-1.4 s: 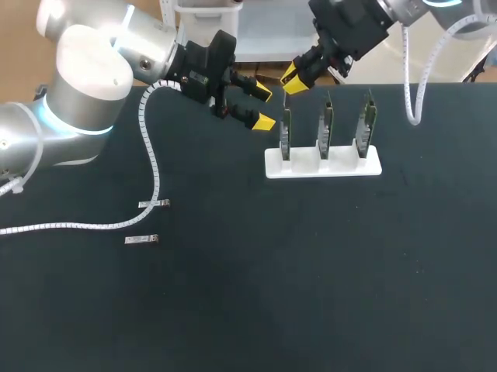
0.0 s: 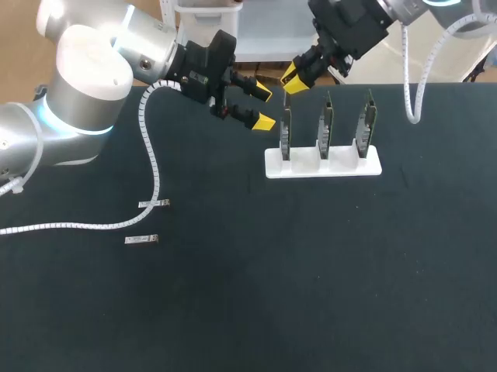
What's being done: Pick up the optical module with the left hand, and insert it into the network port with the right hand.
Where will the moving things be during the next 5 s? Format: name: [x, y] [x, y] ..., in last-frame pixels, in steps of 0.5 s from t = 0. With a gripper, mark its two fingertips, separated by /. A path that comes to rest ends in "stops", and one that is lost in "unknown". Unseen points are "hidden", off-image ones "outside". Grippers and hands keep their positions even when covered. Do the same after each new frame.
silver optical module: [287, 96] [287, 96] [287, 96] [287, 98] [287, 101] [286, 106] [286, 111] stops
robot's right gripper: [286, 88]/[285, 83] [287, 88]/[285, 84] [286, 87]/[284, 82] [287, 90]/[285, 85] [287, 93]/[285, 88] [287, 96]/[285, 91] [290, 102]/[284, 80] [301, 101]/[294, 73] [299, 90]/[296, 78] [291, 87]/[291, 87] [287, 93]/[287, 92]

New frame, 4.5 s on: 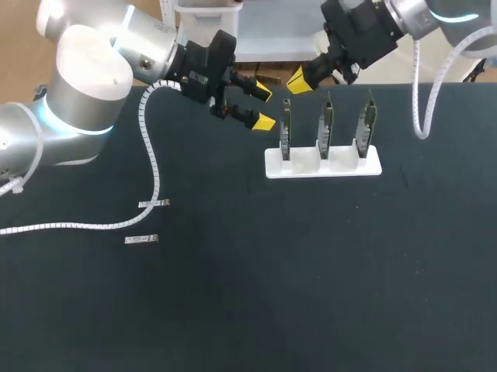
robot's right gripper: [291, 87]/[291, 87] [287, 93]/[287, 92] [285, 95]/[285, 94] [284, 96]/[284, 96] [284, 98]/[284, 98] [293, 76]/[292, 76] [338, 76]/[338, 76] [350, 76]/[350, 76] [351, 87]/[351, 87] [354, 88]/[354, 88] [355, 91]/[353, 83]

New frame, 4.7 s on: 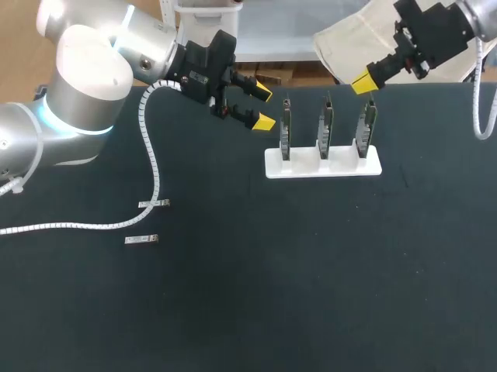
robot's left gripper: [269, 98]/[271, 124] [269, 98]/[271, 124] [268, 96]/[270, 122] [227, 70]/[228, 104] [151, 104]/[157, 138] [121, 120]/[133, 155] [133, 145]/[138, 186] [143, 169]/[141, 209] [146, 175]/[145, 214] [147, 181]/[145, 217] [152, 182]/[149, 217]
robot's right gripper: [355, 88]/[355, 87] [356, 95]/[352, 80] [358, 100]/[351, 76] stops

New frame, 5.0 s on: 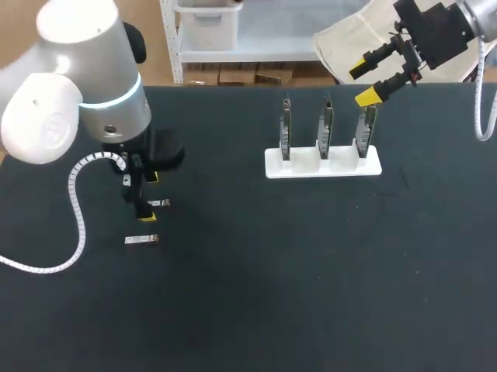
silver optical module: [154, 204] [154, 204] [154, 204] [154, 204] [154, 204] [154, 204] [154, 204] [155, 205] [172, 178] [180, 146] [198, 113]
robot's left gripper: [152, 182]/[149, 217] [150, 184]/[148, 218] [150, 187]/[148, 221] [150, 190]/[148, 223] [150, 190]/[148, 222] [150, 192]/[148, 224] [150, 196]/[149, 218] [150, 205]/[150, 210] [167, 182]/[167, 186] [183, 137]/[182, 141] [179, 137]/[179, 141]

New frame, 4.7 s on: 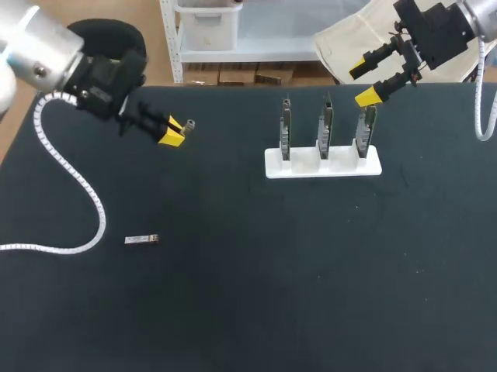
silver optical module: [183, 133] [208, 100] [233, 67] [264, 50] [281, 53] [295, 52] [314, 60] [325, 66] [332, 72] [332, 76] [332, 79]
robot's left gripper: [182, 136]/[181, 140] [181, 134]/[181, 138] [232, 69]/[231, 74] [265, 54]/[265, 59] [285, 57]/[285, 62] [293, 52]/[293, 58] [313, 62]/[313, 67] [329, 76]/[329, 80] [332, 77]/[332, 81] [329, 83]/[330, 86] [333, 85]/[334, 88]

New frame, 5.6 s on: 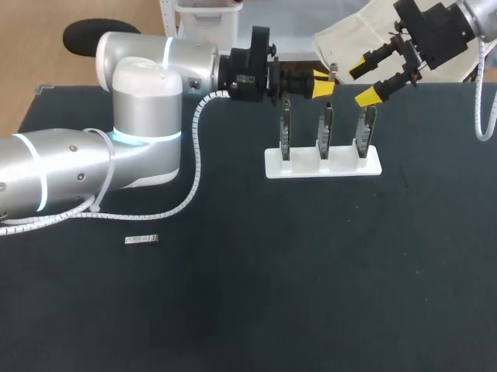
robot's left gripper: [331, 83]/[332, 87] [332, 82]/[332, 86] [332, 82]/[332, 86] [332, 82]/[332, 86] [332, 82]/[332, 86] [332, 82]/[332, 86] [332, 82]/[332, 86] [332, 82]/[332, 86] [331, 80]/[332, 88] [331, 71]/[333, 97] [324, 62]/[326, 93]
robot's right gripper: [358, 100]/[351, 76] [358, 100]/[351, 76] [363, 84]/[357, 61] [353, 77]/[345, 54] [343, 81]/[336, 57] [335, 81]/[329, 57] [334, 78]/[329, 57] [332, 68]/[331, 65] [331, 69]/[330, 66] [333, 67]/[332, 63] [335, 67]/[334, 63]

